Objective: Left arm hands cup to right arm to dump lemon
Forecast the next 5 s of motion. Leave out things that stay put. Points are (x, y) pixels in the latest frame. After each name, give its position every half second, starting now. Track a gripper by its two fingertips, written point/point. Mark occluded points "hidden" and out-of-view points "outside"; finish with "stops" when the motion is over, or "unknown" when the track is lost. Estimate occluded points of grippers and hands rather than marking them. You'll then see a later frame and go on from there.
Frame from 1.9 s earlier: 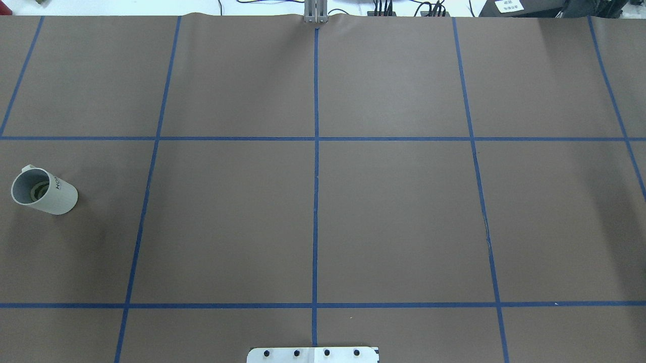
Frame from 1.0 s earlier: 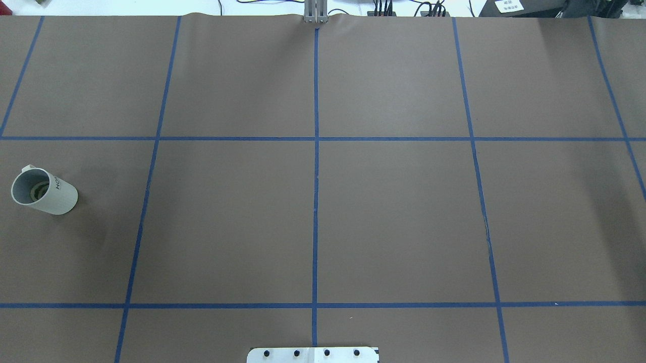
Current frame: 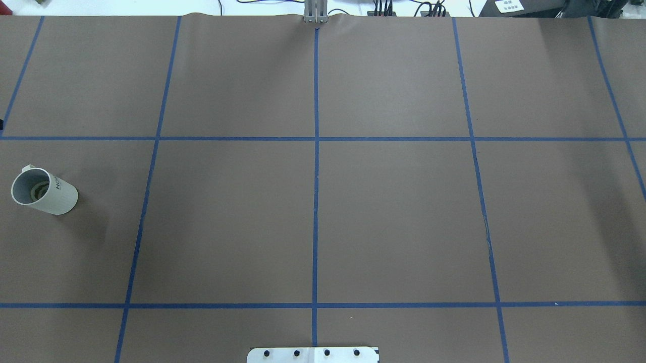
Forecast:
white mug: (45, 191) (45, 191) (46, 191) (48, 190) (50, 190) (62, 170) (89, 119) (119, 69) (176, 56) (226, 51) (258, 59)
robot's left gripper: outside/(1, 126) outside/(27, 160) outside/(30, 175) outside/(36, 185) (12, 195)/(31, 191) (34, 190)/(35, 190) (50, 133)/(52, 133) (91, 73)/(93, 72) (154, 47)/(156, 46) (206, 55)/(208, 54) (236, 64)/(238, 63)
robot's right gripper: outside outside outside outside outside outside outside (608, 67)/outside (512, 70)/(545, 54) (421, 104)/(450, 81) (366, 129)/(394, 102)

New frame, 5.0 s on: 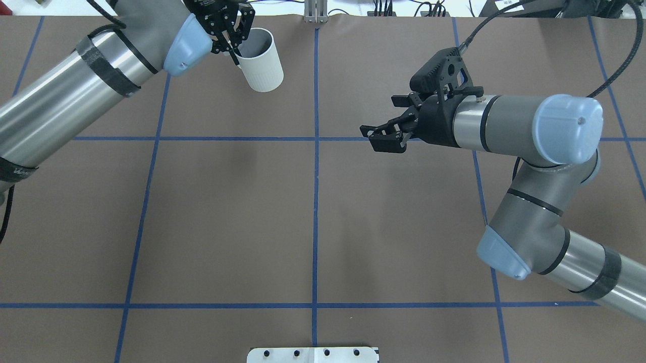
white mug: (259, 59) (292, 70) (318, 86) (333, 100) (348, 106) (353, 109) stops
robot's left gripper: (238, 64)/(239, 63) (270, 74)/(272, 73) (297, 91)/(299, 90) (312, 105)/(313, 104) (328, 113)/(330, 112) (334, 117)/(336, 116) (336, 120)/(338, 119) (338, 123)/(340, 122) (338, 123)/(340, 122) (338, 124)/(340, 122) (322, 130)/(354, 110)
robot's right gripper: (364, 130)/(393, 102) (346, 140)/(376, 112) (343, 144)/(373, 116) (343, 143)/(373, 115) (344, 144)/(373, 117) (344, 144)/(373, 117) (344, 144)/(374, 116) (344, 144)/(374, 116) (345, 143)/(375, 116) (343, 143)/(372, 119) (344, 143)/(372, 122)

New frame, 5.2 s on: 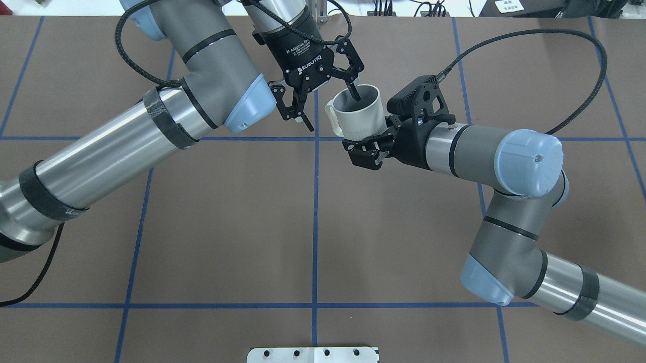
white mug: (357, 112) (384, 104) (470, 95) (576, 91) (633, 89) hidden hidden hidden hidden hidden hidden
robot's left gripper: (316, 128)/(355, 103) (295, 97)/(337, 67) (277, 75)/(318, 43) (272, 70)/(312, 38) (271, 69)/(312, 36) (267, 62)/(307, 29) (265, 59)/(304, 26) (261, 52)/(301, 18) (260, 46)/(300, 11) (256, 40)/(296, 6) (252, 34)/(292, 0)
robot's right gripper: (346, 144)/(374, 122) (364, 137)/(392, 117) (458, 102)/(490, 91) (569, 100)/(605, 91) outside outside outside outside outside outside outside

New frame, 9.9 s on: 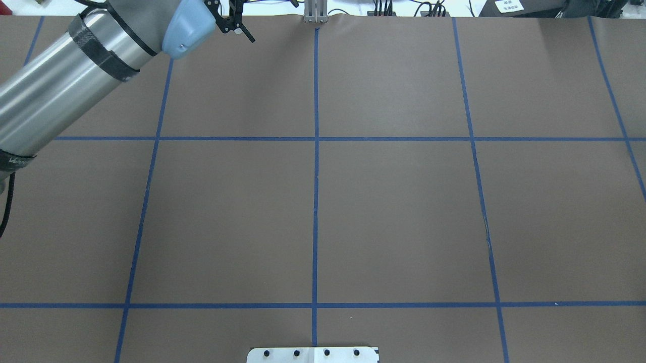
white mug: hidden hidden hidden hidden (635, 43) (593, 27) (544, 34) (489, 58) (435, 82) (402, 97) (383, 106)
robot's left gripper: (255, 39)/(294, 8) (254, 38)/(294, 7) (256, 40)/(296, 10) (247, 37)/(288, 10) (230, 35)/(272, 14) (214, 38)/(257, 21) (214, 40)/(257, 24) (223, 46)/(266, 31) (243, 66)/(286, 50) (265, 90)/(307, 71) (286, 96)/(326, 73)
robot's right gripper: outside outside outside outside (634, 61)/outside (575, 49)/(603, 40) (523, 52)/(555, 39) (460, 83)/(494, 65) (413, 112)/(448, 91) (385, 128)/(420, 107) (370, 134)/(405, 114)

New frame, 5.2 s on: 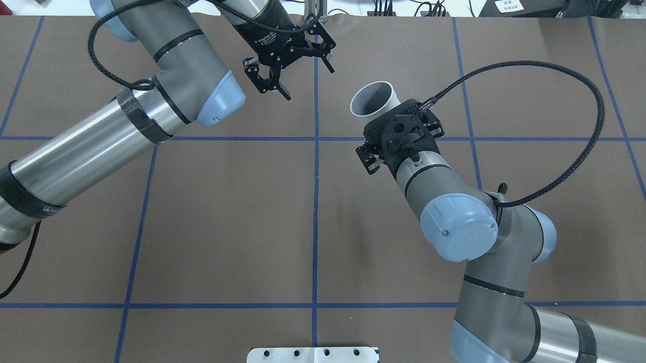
white mug: (378, 109) (378, 109) (378, 109) (378, 109) (378, 109) (378, 109) (378, 109) (379, 109) (379, 108) (370, 93) (362, 81)
robot's left gripper: (292, 97)/(331, 73) (305, 108)/(346, 83) (319, 125)/(361, 102) (331, 128)/(365, 109) (343, 123)/(373, 107) (350, 125)/(371, 114) (353, 125)/(366, 118) (359, 122)/(361, 121) (359, 122)/(361, 121) (350, 108)/(352, 107) (318, 69)/(320, 68)

